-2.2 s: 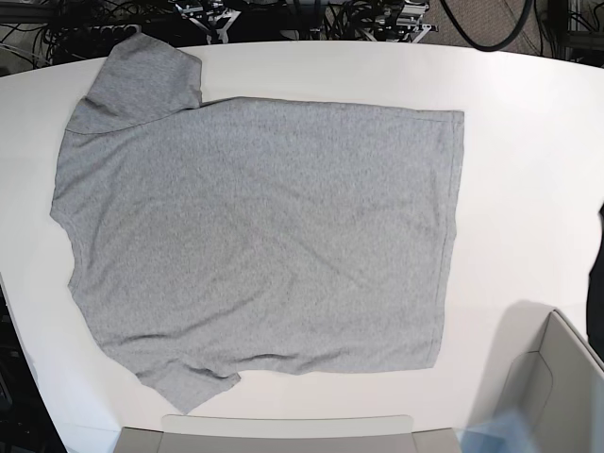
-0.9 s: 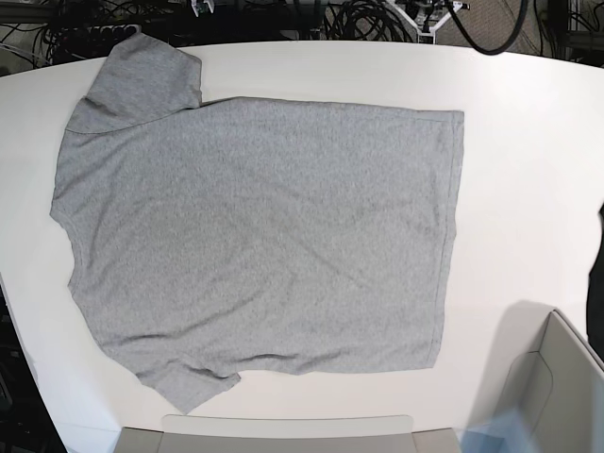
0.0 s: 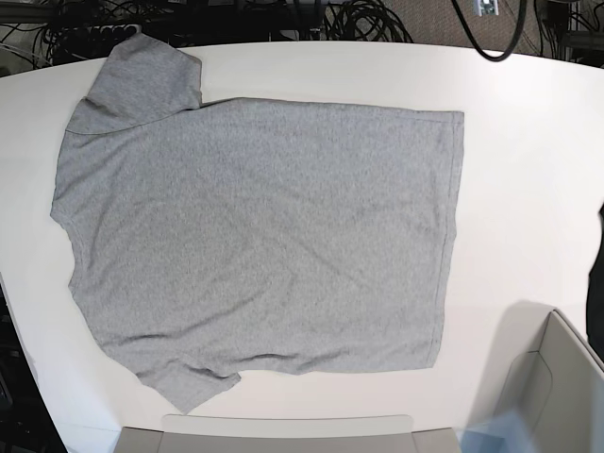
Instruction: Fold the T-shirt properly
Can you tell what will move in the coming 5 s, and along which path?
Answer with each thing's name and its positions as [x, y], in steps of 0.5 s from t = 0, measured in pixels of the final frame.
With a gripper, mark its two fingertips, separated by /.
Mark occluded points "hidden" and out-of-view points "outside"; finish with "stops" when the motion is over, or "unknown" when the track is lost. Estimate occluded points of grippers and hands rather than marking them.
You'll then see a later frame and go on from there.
robot's left gripper: outside [467, 20]/[467, 20] [483, 103]/[483, 103] [468, 181]/[467, 181] [464, 176]/[458, 175] [463, 176]/[457, 175] [465, 176]/[459, 175] [450, 149]/[445, 150] [459, 133]/[454, 135] [431, 138]/[426, 140] [420, 136]/[419, 136]
robot's right gripper: outside [130, 13]/[129, 13] [120, 85]/[120, 85] [117, 135]/[116, 135] [86, 130]/[75, 125] [83, 80]/[75, 73] [88, 86]/[82, 79] [112, 94]/[105, 88] [109, 94]/[101, 88] [114, 97]/[106, 91] [115, 97]/[108, 92]

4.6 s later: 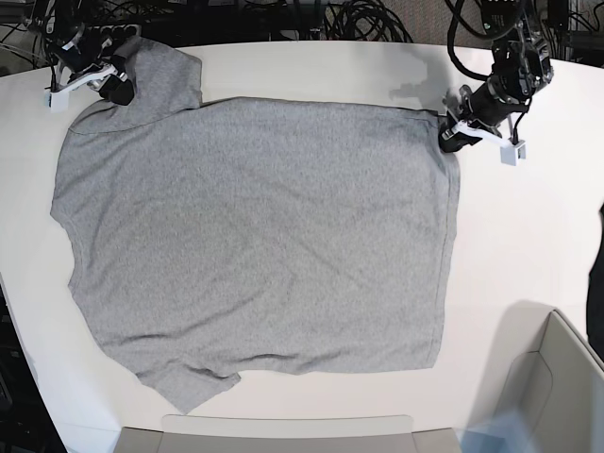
grey T-shirt: [247, 230] [253, 231] [259, 231] [265, 231] [265, 246] [265, 259] [265, 263] [265, 267] stops
robot's left gripper: [431, 139]/[426, 140] [420, 135]/[419, 135] [471, 117]/[470, 118] [478, 141]/[478, 141] [466, 178]/[465, 178] [462, 211]/[461, 211] [460, 242]/[459, 242] [456, 253]/[455, 253] [456, 254]/[456, 254] [461, 254]/[456, 255] [458, 238]/[453, 239]
robot's right gripper: [115, 97]/[106, 91] [113, 94]/[112, 93] [99, 93]/[97, 93] [83, 120]/[81, 119] [76, 156]/[74, 155] [94, 186]/[92, 185] [102, 213]/[101, 213] [103, 228]/[101, 228] [104, 250]/[102, 249] [108, 261]/[92, 258] [55, 189]/[43, 182]

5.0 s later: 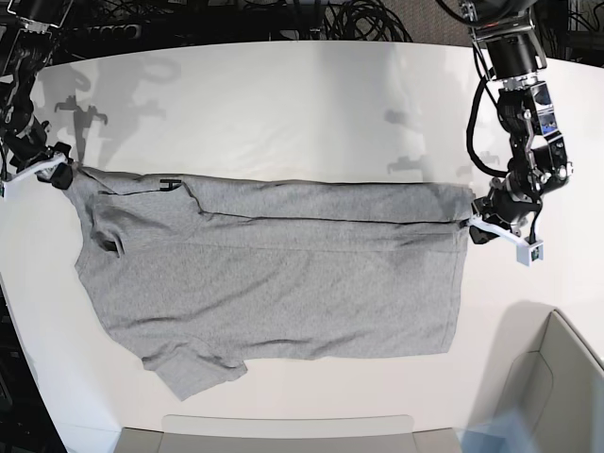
grey T-shirt: [265, 271] [265, 271] [265, 271] [265, 271] [265, 271] [265, 271] [265, 271] [288, 249] [308, 205] [315, 182] [315, 179]
robot's left gripper: [458, 238]/[453, 239] [457, 234]/[452, 234] [447, 222]/[441, 223] [457, 203]/[451, 206] [452, 207]/[447, 210] [433, 204]/[427, 207] [437, 193]/[436, 194] [470, 157]/[469, 157] [505, 110]/[504, 111] [511, 91]/[509, 91] [512, 92]/[506, 94]
robot's right gripper: [55, 189]/[43, 182] [56, 184]/[46, 175] [81, 194]/[71, 186] [78, 194]/[67, 186] [78, 194]/[68, 186] [81, 194]/[70, 186] [90, 192]/[88, 191] [111, 168]/[109, 167] [121, 130]/[119, 130] [111, 110]/[109, 110] [113, 110]/[99, 111]

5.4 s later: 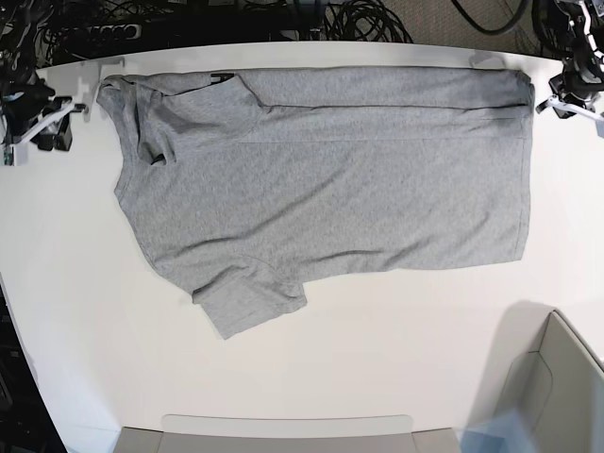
grey T-shirt: [315, 179] [315, 179] [317, 178] [327, 171] stops
robot's left gripper: [539, 109]/[539, 109] [539, 167]/[539, 167] [521, 164]/[520, 164] [514, 175]/[514, 175] [514, 173]/[513, 173] [513, 173]/[513, 173] [504, 190]/[504, 190] [517, 249]/[508, 253] [524, 245]/[515, 248] [522, 240]/[513, 243] [480, 242]/[470, 243]
robot's right gripper: [55, 143]/[41, 141] [108, 256]/[93, 257] [173, 267]/[159, 268] [198, 196]/[183, 201] [166, 274]/[150, 274] [178, 265]/[165, 262] [205, 267]/[192, 264] [202, 266]/[189, 263] stops

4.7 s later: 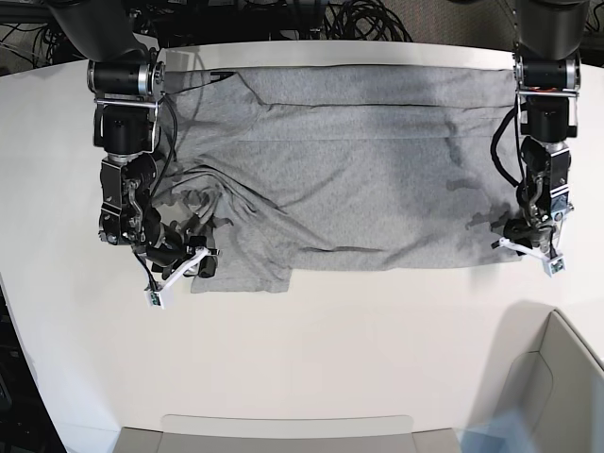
grey T-shirt: [328, 170] [327, 170] [325, 171] [324, 173] [323, 170] [320, 163] [319, 159] [317, 158] [316, 156] [318, 144] [312, 137]
robot's left gripper: [519, 238]/[510, 241] [467, 245]/[466, 245] [503, 247]/[502, 248] [499, 263]/[498, 263] [499, 254]/[497, 254] [515, 241]/[514, 241] [523, 217]/[522, 217] [533, 211]/[532, 211] [533, 209]/[532, 209] [527, 182]/[526, 182] [525, 158]/[524, 158]
robot's right gripper: [201, 265]/[188, 263] [201, 263]/[188, 260] [191, 265]/[190, 265] [176, 293]/[175, 293] [166, 290]/[165, 290] [164, 278]/[163, 278] [160, 266]/[159, 266] [157, 297]/[156, 297] [175, 297]/[173, 297] [158, 244]/[157, 244] [132, 209]/[131, 209]

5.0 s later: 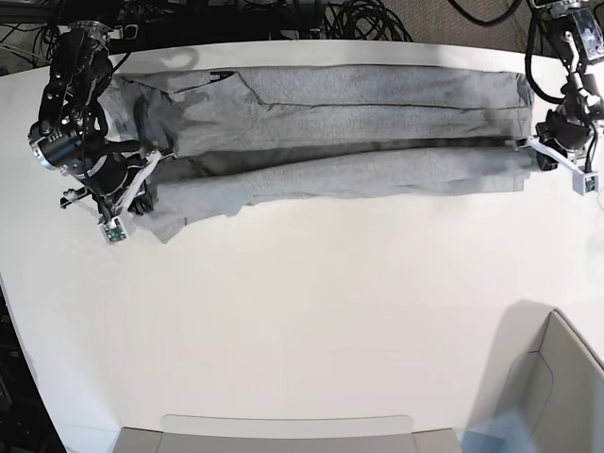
grey T-shirt: [312, 137] [310, 133] [309, 133] [309, 133] [309, 133] [309, 133] [319, 136] [333, 139] [345, 142] [335, 141] [316, 140]
robot's left gripper: [525, 158]/[524, 158] [528, 128]/[527, 128] [528, 115]/[515, 114] [530, 132]/[519, 132] [517, 119]/[506, 119] [517, 119]/[506, 119] [482, 106]/[477, 103] [528, 134]/[526, 134] [543, 163]/[540, 163] [507, 149]/[504, 148] [423, 139]/[420, 137]
robot's right gripper: [132, 209]/[131, 209] [127, 180]/[126, 180] [141, 163]/[127, 167] [150, 162]/[130, 167] [141, 164]/[122, 170] [141, 166]/[122, 171] [141, 166]/[122, 171] [142, 165]/[123, 170] [143, 157]/[124, 163] [146, 157]/[127, 163] [150, 157]/[131, 163]

